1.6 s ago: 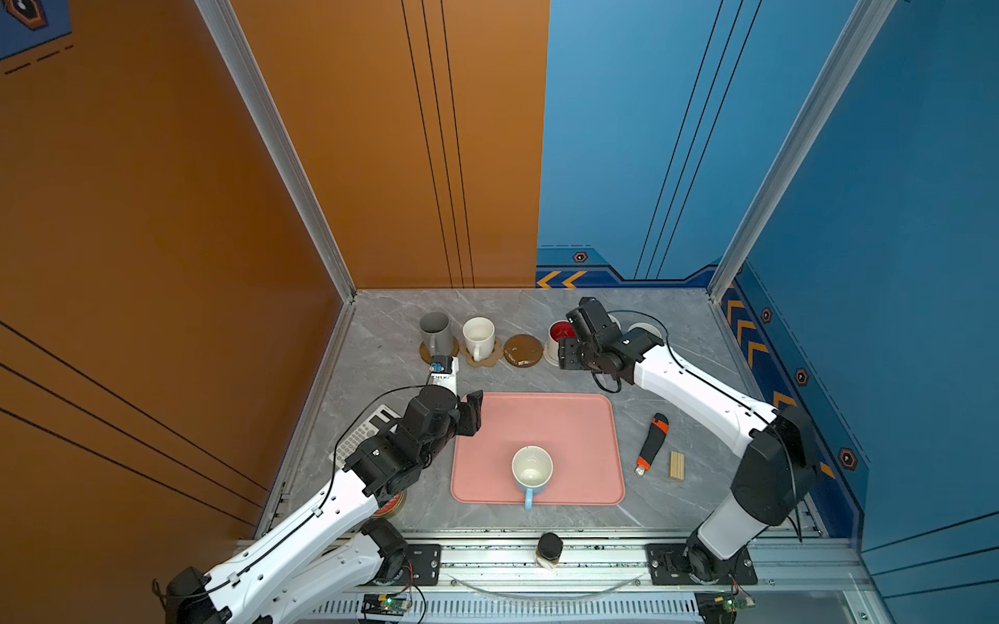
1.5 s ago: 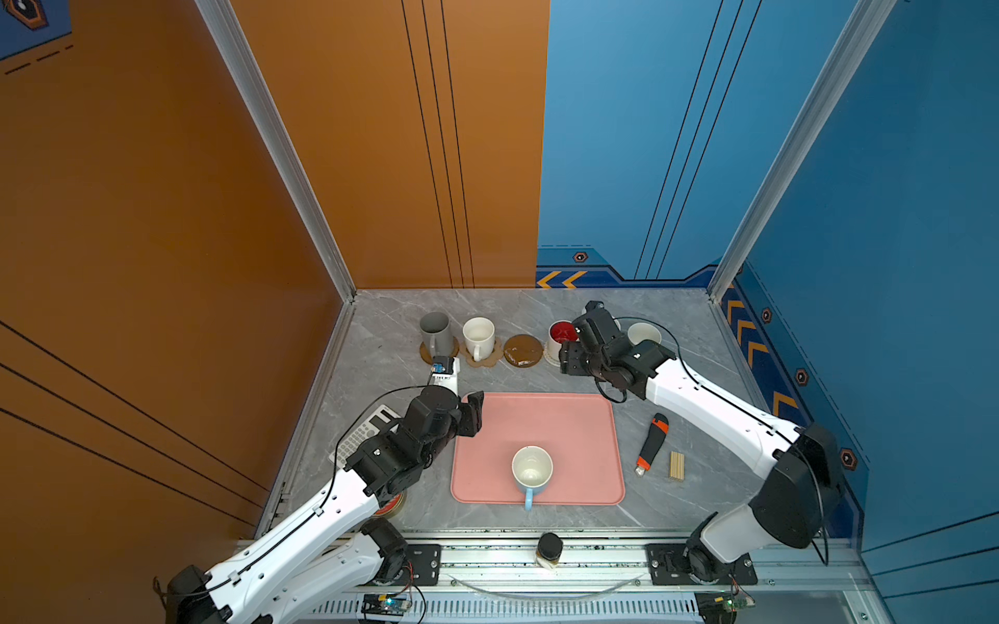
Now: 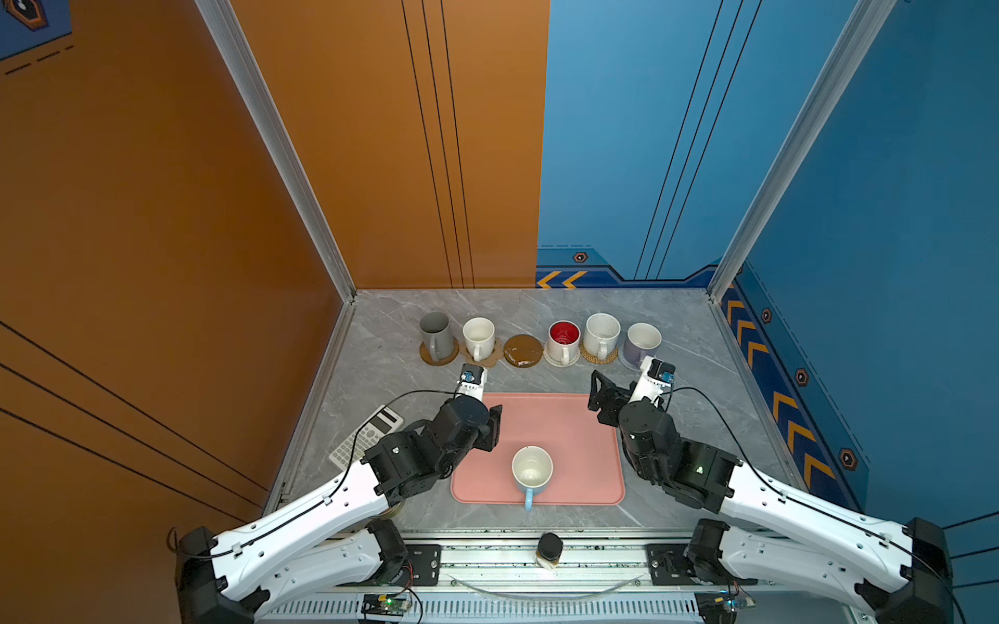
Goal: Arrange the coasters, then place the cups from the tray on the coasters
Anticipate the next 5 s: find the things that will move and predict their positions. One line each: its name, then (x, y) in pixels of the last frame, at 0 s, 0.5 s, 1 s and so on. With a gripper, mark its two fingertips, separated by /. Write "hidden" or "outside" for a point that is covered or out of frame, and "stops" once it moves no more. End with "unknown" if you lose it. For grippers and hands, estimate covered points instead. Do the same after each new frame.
robot's left gripper: (475, 402)/(501, 409) (480, 422)/(506, 434) (484, 455)/(508, 468) (492, 474)/(516, 488) (498, 489)/(525, 504) (506, 490)/(536, 507) (515, 494)/(541, 509) (516, 492)/(535, 501) (517, 491)/(533, 498) (520, 495)/(531, 500) (524, 497)/(528, 499)

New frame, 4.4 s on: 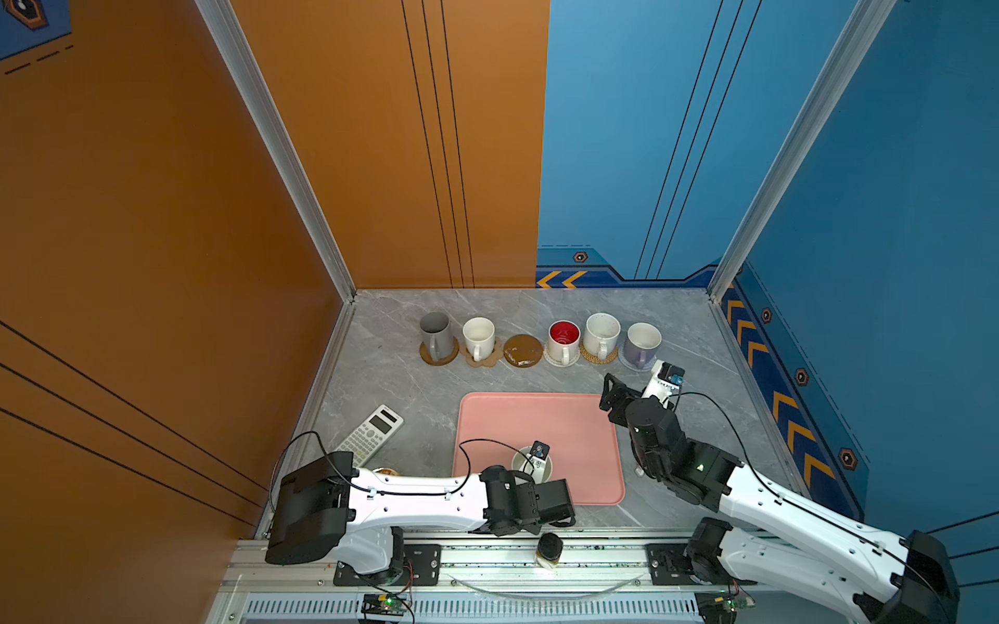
light blue mug: (532, 470) (537, 471) (537, 471) (537, 471) (537, 471) (535, 470) (530, 461) (520, 444) (512, 428) (513, 415) (517, 399)
robot's left gripper: (519, 495)/(532, 501) (524, 497)/(528, 499) (524, 497)/(528, 499) (523, 496)/(527, 499) (523, 496)/(527, 498) (522, 495)/(527, 497) (518, 487)/(522, 489) (509, 468)/(514, 469) (500, 453)/(504, 455) (498, 441)/(503, 442) (503, 427)/(507, 428)

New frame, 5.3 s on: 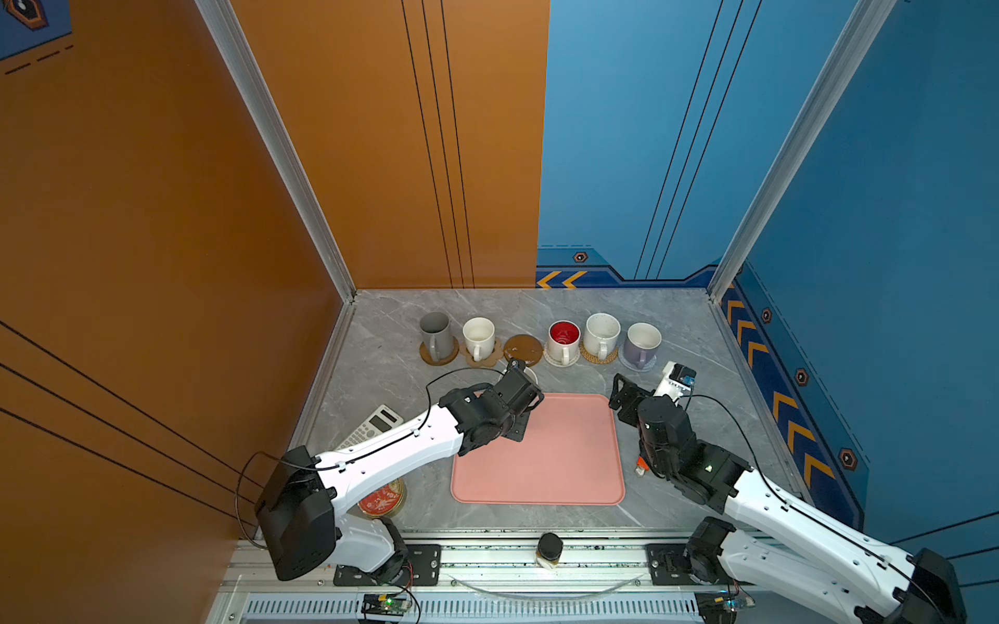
light blue mug: (520, 387) (521, 363) (524, 349) (526, 339) stops
robot's left gripper: (508, 412)/(513, 413) (512, 392)/(517, 393) (517, 376)/(521, 377) (522, 365)/(526, 366) (522, 357)/(526, 358) stops

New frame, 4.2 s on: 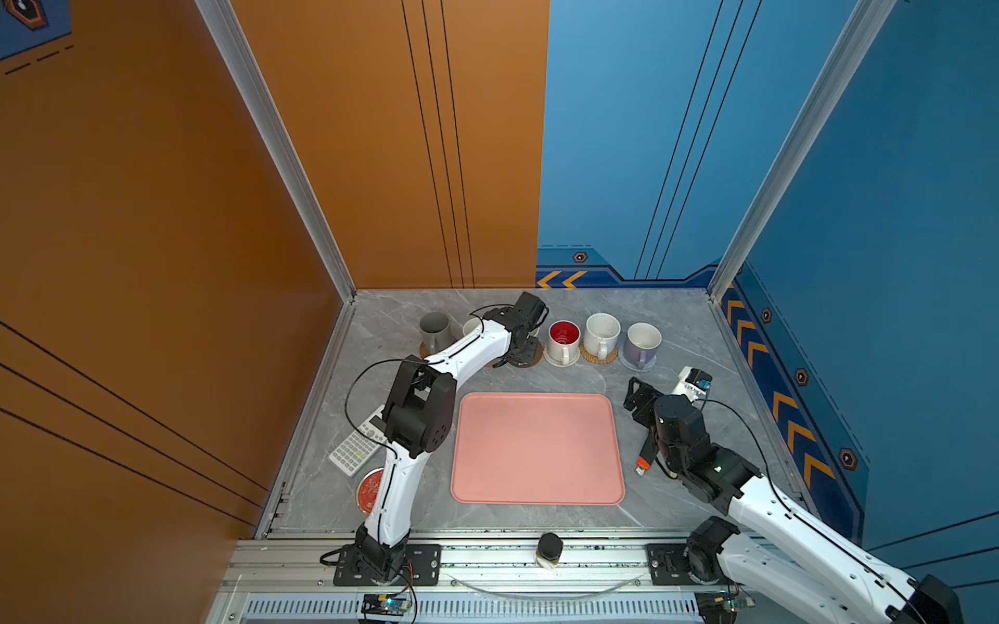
robot's left gripper: (515, 352)/(519, 353) (515, 352)/(519, 353) (516, 353)/(520, 353) (517, 353)/(520, 354) (516, 353)/(521, 354) (514, 351)/(524, 353) (511, 349)/(529, 353) (513, 338)/(537, 344) (512, 333)/(543, 341) (498, 337)/(537, 348) (455, 356)/(496, 367)

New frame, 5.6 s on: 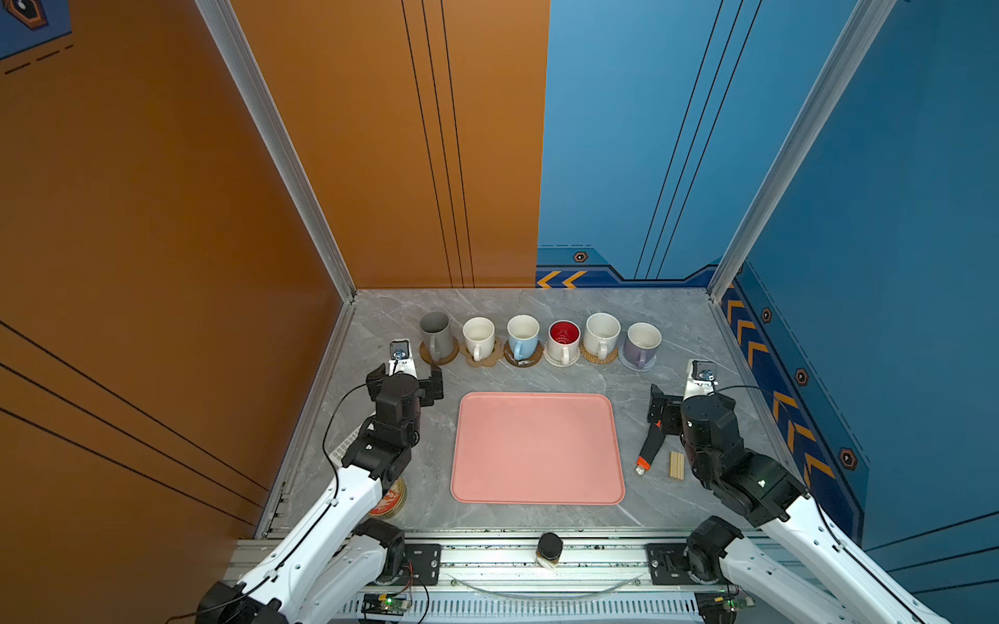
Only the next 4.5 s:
robot's right gripper: (655, 388)/(704, 391) (669, 388)/(716, 394) (666, 382)/(709, 391) (656, 377)/(697, 385) stops

